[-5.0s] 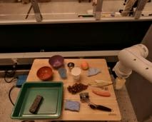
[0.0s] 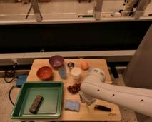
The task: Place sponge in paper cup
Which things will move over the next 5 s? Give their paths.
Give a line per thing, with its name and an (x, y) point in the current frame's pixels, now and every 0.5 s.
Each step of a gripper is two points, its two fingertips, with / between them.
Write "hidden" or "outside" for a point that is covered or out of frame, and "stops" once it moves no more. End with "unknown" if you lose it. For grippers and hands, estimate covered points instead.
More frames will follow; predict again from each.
robot's right gripper: (90, 112)/(80, 93) (86, 113)/(75, 94) (82, 114)/(72, 96) (80, 114)/(71, 97) (79, 113)/(70, 96) (79, 113)/(69, 97) (78, 113)/(69, 97) (76, 109)/(69, 97) (76, 113)/(68, 97) (80, 111)/(73, 94) (80, 111)/(75, 94)

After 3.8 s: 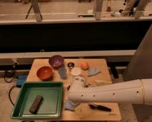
blue rectangular sponge: (72, 106) (72, 106) (72, 106) (72, 104) (72, 101) (72, 97) (72, 94) (72, 91) (72, 88) (72, 85) (72, 82)
robot's right gripper: (77, 113)/(68, 96) (79, 112)/(73, 95) (80, 111)/(74, 94) (80, 111)/(75, 94) (79, 111)/(74, 95) (77, 110)/(73, 97) (76, 104)/(75, 101) (76, 99)/(75, 97) (77, 93)/(76, 91) (77, 86)/(77, 84) (78, 81)/(77, 79)

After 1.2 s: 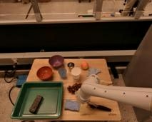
blue rectangular sponge: (72, 106) (72, 102) (72, 99) (72, 96) (72, 93) (72, 90) (72, 87) (72, 84) (72, 81) (72, 77) (71, 74)
robot's right gripper: (80, 111)/(75, 94) (80, 111)/(75, 94) (78, 111)/(72, 95) (77, 108)/(74, 99) (76, 102)/(75, 99) (76, 97)/(75, 94) (77, 90)/(76, 88) (77, 84)/(77, 82) (78, 80)/(77, 77) (78, 76)/(77, 74) (77, 74)/(77, 72)

